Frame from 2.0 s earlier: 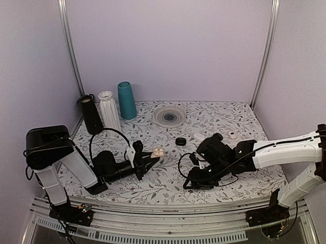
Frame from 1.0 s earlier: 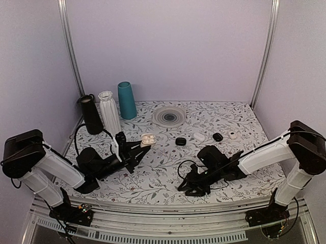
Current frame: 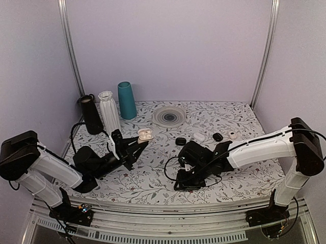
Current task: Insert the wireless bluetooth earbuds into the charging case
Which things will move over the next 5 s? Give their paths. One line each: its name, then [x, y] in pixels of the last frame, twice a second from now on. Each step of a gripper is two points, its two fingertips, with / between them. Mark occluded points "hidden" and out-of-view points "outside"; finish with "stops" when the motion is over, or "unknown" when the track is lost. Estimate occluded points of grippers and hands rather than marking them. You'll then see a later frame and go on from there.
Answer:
robot's right gripper: [175, 188]/[182, 188] [177, 189]/[183, 188] [177, 192]/[183, 191] [174, 192]/[179, 192] [169, 192]/[174, 191] [166, 191]/[173, 189] [169, 194]/[176, 190] [170, 195]/[176, 191] stops

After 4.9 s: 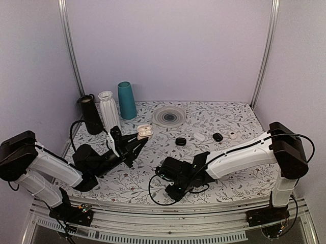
pale pink charging case: [145, 132] [145, 129] [149, 131] [155, 137] [155, 136] [154, 136] [154, 136] stops
robot's left gripper: [143, 134]/[146, 138] [143, 132]/[146, 136] [147, 133]/[149, 137] [156, 138]/[157, 142] [159, 138]/[160, 142] [159, 137]/[160, 142] [158, 137]/[159, 141] stops
robot's right gripper: [170, 195]/[174, 191] [172, 185]/[175, 183] [166, 147]/[170, 146] [153, 128]/[156, 127] [149, 127]/[152, 126] [148, 127]/[151, 125] [149, 125]/[152, 123] [147, 125]/[150, 123] [146, 126]/[149, 124] [146, 126]/[149, 125] [144, 127]/[147, 125]

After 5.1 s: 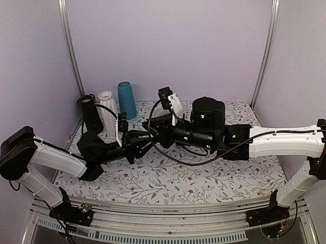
pale pink charging case: [152, 134] [151, 133] [150, 132] [149, 131] [148, 131] [147, 130] stops
robot's left gripper: [156, 135]/[157, 138] [155, 133]/[156, 137] [154, 132]/[154, 135] [153, 130]/[154, 134] [153, 129]/[154, 133] stops
robot's right gripper: [143, 126]/[146, 125] [144, 124]/[147, 123] [143, 123]/[146, 121] [143, 123]/[146, 121] [142, 124]/[145, 122] [139, 121]/[142, 120] [140, 120]/[144, 119] stops

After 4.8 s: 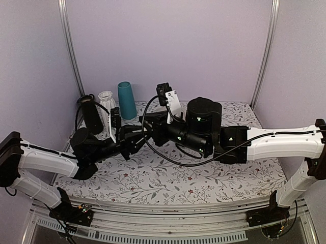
pale pink charging case: [146, 129] [146, 128] [146, 128] [145, 126] [145, 123] [145, 120] [146, 120] [147, 122] [147, 124] hidden hidden
robot's left gripper: [151, 129]/[152, 133] [151, 128]/[152, 132] [150, 128]/[151, 132] [150, 127]/[151, 131] [149, 125]/[150, 129] [148, 124]/[150, 127] [147, 123]/[149, 128] [147, 123]/[149, 128] [149, 125]/[151, 129] [152, 127]/[154, 131] [152, 128]/[155, 132]
robot's right gripper: [142, 119]/[145, 118] [141, 123]/[146, 120] [139, 124]/[146, 120] [139, 123]/[147, 120] [139, 122]/[149, 120] [145, 122]/[153, 121] [151, 117]/[156, 116] [146, 113]/[152, 113] [142, 116]/[162, 113] [144, 117]/[167, 115] [144, 121]/[166, 119]

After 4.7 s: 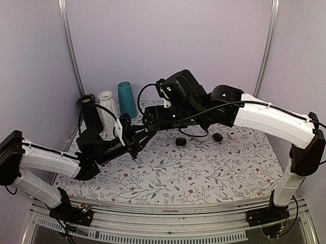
robot's right gripper: [143, 120]/[166, 118] [144, 121]/[166, 119] [145, 124]/[167, 121] [147, 125]/[169, 123] [148, 126]/[170, 124] [149, 127]/[171, 125] [150, 129]/[172, 127] [153, 128]/[175, 127] [159, 130]/[179, 127] [155, 123]/[174, 116] [152, 127]/[170, 119]

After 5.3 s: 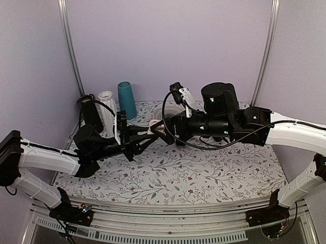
pale pink charging case: [156, 128] [156, 128] [156, 128] [156, 129] [156, 129] [156, 130] [155, 136] [154, 138] [155, 132] [157, 129] [159, 127]
small white earbud: hidden hidden hidden [153, 129] [153, 129] [153, 130] [151, 137] hidden hidden hidden hidden
robot's left gripper: [156, 131]/[157, 135] [155, 131]/[156, 135] [156, 131]/[157, 136] [156, 132]/[157, 136] [155, 131]/[156, 135] [155, 133]/[155, 137] [154, 139]/[153, 144] [154, 137]/[154, 143] [154, 132]/[154, 137] [154, 128]/[155, 130] [156, 127]/[159, 127]
robot's right gripper: [152, 128]/[170, 120] [153, 128]/[172, 121] [154, 128]/[173, 122] [156, 132]/[176, 126] [160, 130]/[180, 124] [171, 123]/[186, 121] [165, 130]/[172, 129] [163, 134]/[167, 130] [175, 129]/[180, 123] [177, 124]/[184, 120] [186, 123]/[195, 121]

